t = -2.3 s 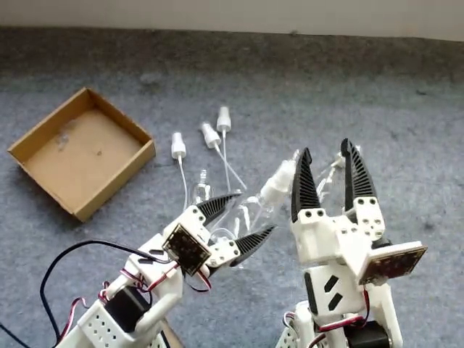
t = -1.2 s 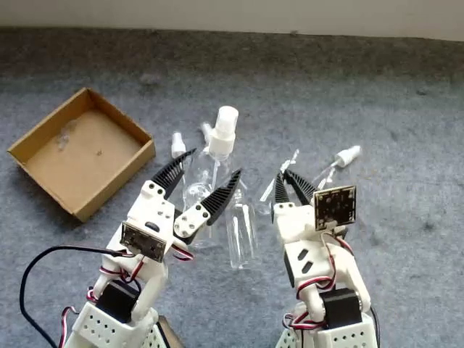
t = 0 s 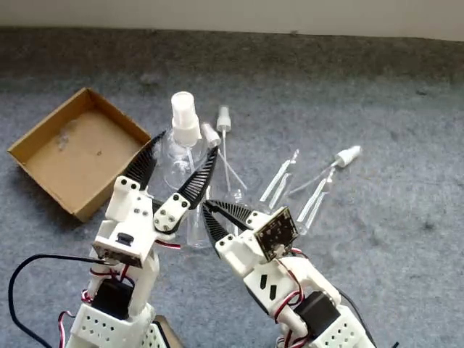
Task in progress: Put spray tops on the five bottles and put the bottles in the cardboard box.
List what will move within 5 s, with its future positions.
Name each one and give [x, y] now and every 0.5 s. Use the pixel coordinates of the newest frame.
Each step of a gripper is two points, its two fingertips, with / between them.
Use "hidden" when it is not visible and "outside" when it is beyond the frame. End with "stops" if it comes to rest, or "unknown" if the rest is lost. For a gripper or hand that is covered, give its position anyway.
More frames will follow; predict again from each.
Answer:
clear bottle with white spray top: [183, 145] [194, 148] [194, 146] [189, 149] [183, 153] [146, 142] [80, 136] [81, 129] [72, 111] [55, 92] [55, 91]
left gripper: [166, 130]/[218, 146] [178, 134]/[228, 152] [179, 138]/[228, 153] [173, 142]/[225, 151] [166, 146]/[222, 149] [129, 139]/[186, 133] [61, 136]/[115, 119] [59, 130]/[115, 115] [55, 115]/[103, 102] [40, 102]/[82, 90] [41, 103]/[80, 90]
right gripper: [203, 204]/[207, 201] [176, 221]/[179, 215] [183, 209]/[186, 204] [196, 199]/[200, 195] [209, 189]/[213, 186] [214, 185]/[218, 182] [228, 177]/[233, 175] [228, 181]/[233, 179] stops

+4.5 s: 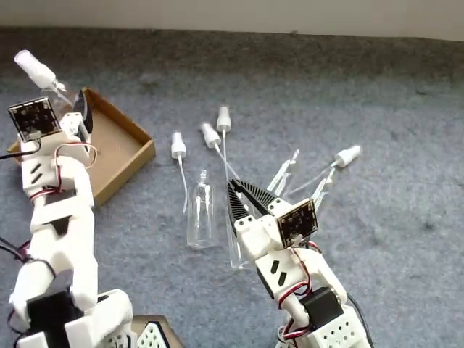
clear bottle with white spray top: [55, 92] [55, 91] [62, 91] [67, 90] [73, 88] [76, 90] [80, 104] stops
left gripper: [40, 102]/[82, 90] [41, 103]/[80, 90] [48, 104]/[86, 91] [53, 101]/[91, 89] [59, 99]/[95, 87] [62, 104]/[98, 92] [70, 119]/[104, 109] [70, 120]/[114, 110] [68, 123]/[112, 114] [64, 130]/[111, 120] [58, 144]/[108, 135]

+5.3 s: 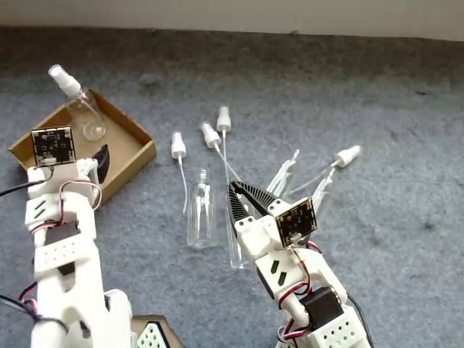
clear plastic bottle: [202, 212] [202, 212] [202, 212] [202, 212] [202, 212] [203, 212] [200, 209] [202, 204] stops
left gripper: [55, 153]/[107, 144] [63, 174]/[125, 168] [101, 185]/[168, 186] [143, 190]/[203, 197] [161, 193]/[215, 202] [179, 196]/[226, 207] [186, 196]/[221, 207] [189, 188]/[220, 197] [187, 187]/[220, 195] [187, 189]/[221, 199] [188, 192]/[224, 203]
right gripper: [228, 183]/[233, 181] [237, 179]/[242, 177] [262, 171]/[266, 169] [278, 166]/[282, 165] [277, 166]/[282, 165] [277, 166]/[281, 165] [277, 166]/[281, 165] [277, 166]/[281, 165] [277, 166]/[281, 165] [280, 165]/[285, 164] [285, 164]/[290, 163]

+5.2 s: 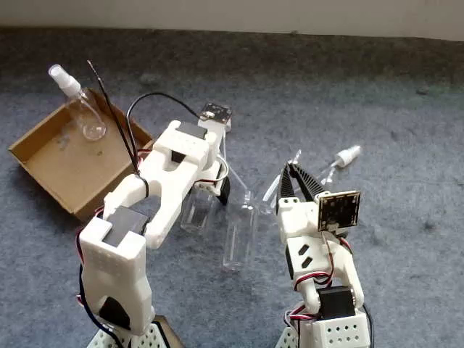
clear plastic bottle: [200, 200] [199, 200] [199, 195] [173, 188] [147, 181] [120, 175] [125, 172] [137, 171] [130, 172] [117, 176] [107, 178]
left gripper: [188, 194]/[225, 204] [188, 194]/[221, 202] [188, 189]/[222, 196] [157, 186]/[198, 191] [126, 183]/[173, 185] [96, 177]/[147, 174] [103, 169]/[152, 167] [116, 164]/[164, 164] [108, 165]/[156, 163] [95, 170]/[143, 164] [83, 173]/[132, 165]
right gripper: [286, 164]/[291, 162] [286, 164]/[291, 162] [286, 164]/[291, 162] [278, 166]/[283, 164] [269, 168]/[274, 166] [258, 171]/[262, 169] [252, 181]/[257, 179] [247, 173]/[252, 170] [232, 158]/[241, 153] [214, 148]/[228, 141] [199, 140]/[219, 131]

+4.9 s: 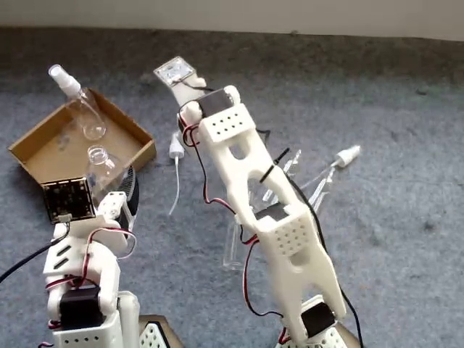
clear plastic bottle: [107, 178] [106, 178] [106, 178] [106, 178] [106, 178] [107, 179] [109, 180] [111, 181] [126, 181] [167, 189] [174, 190]
white spray top with tube: hidden hidden hidden hidden hidden hidden hidden hidden [221, 111] [235, 62] [294, 78]
left gripper: [83, 173]/[132, 165] [83, 173]/[132, 165] [83, 173]/[131, 165] [83, 173]/[131, 165] [83, 173]/[131, 165] [84, 174]/[132, 167] [86, 175]/[134, 168] [87, 175]/[136, 168] [104, 173]/[152, 170] [151, 178]/[197, 184] [157, 179]/[203, 186]
right gripper: [199, 140]/[218, 131] [200, 141]/[222, 130] [201, 142]/[225, 130] [201, 139]/[226, 125] [200, 140]/[225, 127] [201, 144]/[220, 134] [201, 135]/[215, 128] [203, 116]/[218, 109] [204, 86]/[223, 80] [212, 39]/[246, 26] [270, 53]/[320, 37]

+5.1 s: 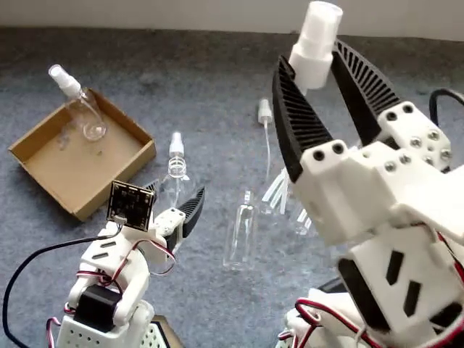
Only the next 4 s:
clear plastic bottle: [175, 191] [180, 194] [186, 197] [184, 202] [181, 209] [197, 199] [236, 210] [252, 219] [250, 221]
white spray top with tube: [306, 81] [359, 173] [326, 197] [294, 192] [260, 158] [267, 126] [284, 108] [285, 115] [287, 133]
left gripper: [159, 179]/[204, 186] [164, 181]/[209, 190] [173, 183]/[219, 194] [169, 188]/[215, 200] [164, 196]/[210, 210] [182, 184]/[228, 198] [227, 189]/[267, 212] [243, 196]/[279, 224] [242, 198]/[277, 227]
right gripper: [281, 56]/[335, 39] [334, 151]/[394, 133] [301, 175]/[344, 159] [273, 173]/[307, 158] [243, 141]/[273, 129] [253, 109]/[285, 100] [272, 89]/[308, 81] [270, 96]/[310, 89] [272, 116]/[311, 109]

